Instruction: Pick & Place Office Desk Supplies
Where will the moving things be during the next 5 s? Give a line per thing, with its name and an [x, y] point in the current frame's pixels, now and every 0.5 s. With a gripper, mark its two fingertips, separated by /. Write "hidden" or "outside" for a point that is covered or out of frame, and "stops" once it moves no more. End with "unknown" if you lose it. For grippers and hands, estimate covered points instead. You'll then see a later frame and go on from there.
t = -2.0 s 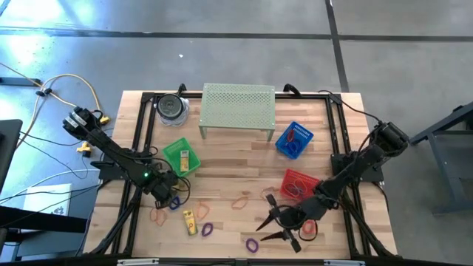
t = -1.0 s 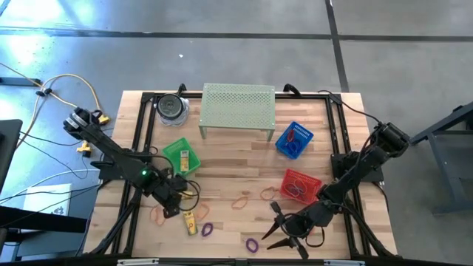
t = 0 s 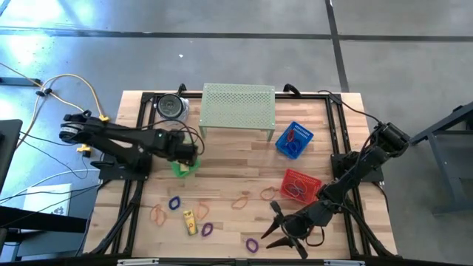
robot's left gripper: [176, 153]/[183, 155] [177, 154]/[184, 155] [178, 153]/[186, 156] [181, 152]/[191, 156] [173, 186]/[182, 193] [164, 200]/[174, 206] stops
robot's right gripper: [267, 248]/[262, 240] [264, 242]/[260, 234] [262, 235]/[258, 228] [262, 234]/[258, 227] [262, 234]/[259, 227] [263, 234]/[259, 226] [263, 233]/[260, 226] [264, 233]/[260, 226] [264, 233]/[260, 225] [261, 230]/[258, 222] [255, 220]/[252, 213]

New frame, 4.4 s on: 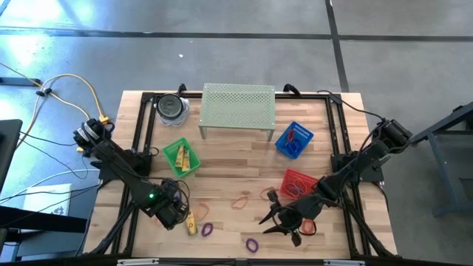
blue hair tie: [174, 202] [175, 202] [176, 202] [182, 199] [196, 194] [211, 188] [223, 185] [235, 183] stops
robot's left gripper: [166, 201]/[177, 207] [165, 199]/[176, 205] [165, 197]/[175, 202] [167, 198]/[176, 203] [172, 198]/[174, 199] [195, 192]/[195, 192] [232, 183]/[233, 183] stops
robot's right gripper: [262, 232]/[259, 224] [256, 223]/[253, 215] [248, 208]/[245, 201] [252, 216]/[249, 209] [258, 223]/[255, 216] [256, 218]/[254, 211] [247, 202]/[246, 195] [244, 184]/[245, 177] [240, 185]/[241, 178] [235, 189]/[236, 182] [236, 188]/[236, 187]

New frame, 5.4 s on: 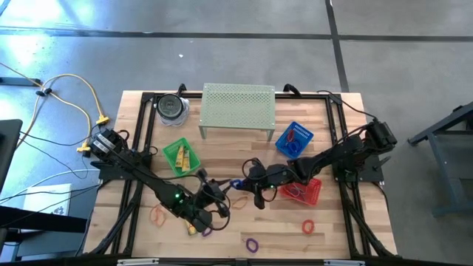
blue hair tie: [236, 183] [244, 182] [272, 158] [292, 134] [295, 133] [294, 138] [293, 143] stops
robot's left gripper: [232, 180]/[234, 183] [231, 180]/[237, 192] [231, 183]/[236, 196] [232, 186]/[236, 199] [231, 186]/[237, 199] [232, 188]/[237, 200] [233, 191]/[236, 205] [236, 189]/[239, 201] stops
robot's right gripper: [236, 188]/[236, 187] [243, 188]/[243, 187] [271, 160]/[271, 159] [296, 141]/[296, 141] [294, 140]/[295, 139] [288, 140]/[294, 134] [281, 141]/[285, 133] [283, 179]/[281, 166] [278, 191]/[275, 178] stops

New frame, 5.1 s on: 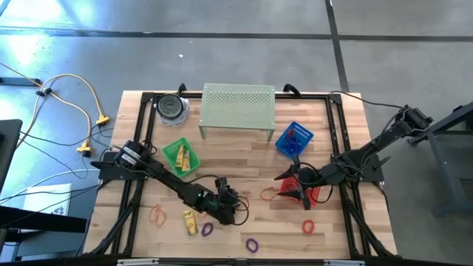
orange rubber band: [239, 202] [239, 202] [240, 202] [245, 202] [254, 201] [261, 196] [265, 194] [266, 193] [266, 193] [267, 193] [276, 187]
robot's left gripper: [236, 193]/[238, 203] [234, 202]/[234, 203] [235, 203]/[235, 203] [244, 205]/[244, 205] [256, 205]/[256, 205] [257, 199]/[257, 199] [264, 195]/[264, 195] [264, 194]/[264, 194] [263, 195]/[263, 195] [263, 193]/[264, 199] [263, 192]/[264, 204]
robot's right gripper: [276, 193]/[274, 180] [276, 193]/[274, 180] [276, 193]/[274, 180] [277, 202]/[273, 190] [266, 205]/[263, 193] [265, 206]/[262, 194] [264, 205]/[261, 193] [264, 203]/[262, 194] [263, 199]/[263, 199] [264, 199]/[264, 199] [274, 191]/[274, 191]

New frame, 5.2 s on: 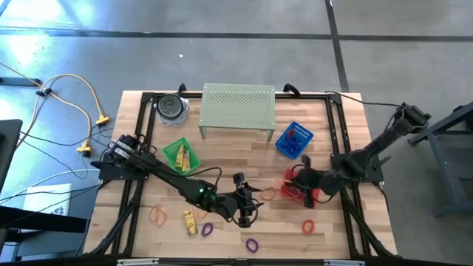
orange rubber band: [282, 183] [292, 185] [297, 188] stops
robot's left gripper: [262, 192]/[264, 203] [260, 191]/[262, 203] [259, 194]/[260, 206] [257, 196]/[259, 207] [254, 196]/[256, 207] [245, 202]/[246, 214] [228, 215]/[226, 227] [205, 212]/[206, 223] [191, 222]/[199, 229] [190, 231]/[198, 237] [179, 234]/[191, 239]
robot's right gripper: [284, 184]/[284, 184] [298, 185]/[298, 184] [300, 188]/[300, 187] [294, 189]/[297, 179] [296, 191]/[298, 183] [291, 197]/[288, 189] [287, 198]/[284, 190] [280, 196]/[278, 187] [277, 190]/[275, 181] [282, 199]/[278, 191] [283, 199]/[280, 190]

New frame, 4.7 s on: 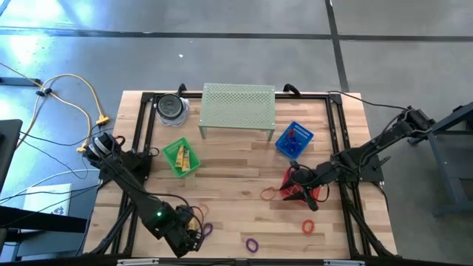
yellow rectangular pack: [190, 222] [190, 222] hidden hidden hidden hidden hidden hidden hidden [183, 157] [182, 158]
robot's left gripper: [183, 237]/[192, 242] [179, 233]/[193, 238] [174, 231]/[191, 231] [183, 225]/[199, 224] [181, 227]/[197, 225] [183, 227]/[198, 228] [189, 226]/[196, 227] [193, 200]/[200, 201] [179, 164]/[187, 165] [173, 154]/[181, 155] [175, 158]/[182, 159]
robot's right gripper: [282, 199]/[279, 191] [283, 199]/[280, 190] [286, 203]/[282, 194] [289, 206]/[285, 198] [289, 206]/[285, 198] [289, 206]/[285, 198] [289, 206]/[285, 198] [287, 204]/[284, 195] [286, 203]/[283, 194] [285, 201]/[283, 192] [281, 201]/[279, 193]

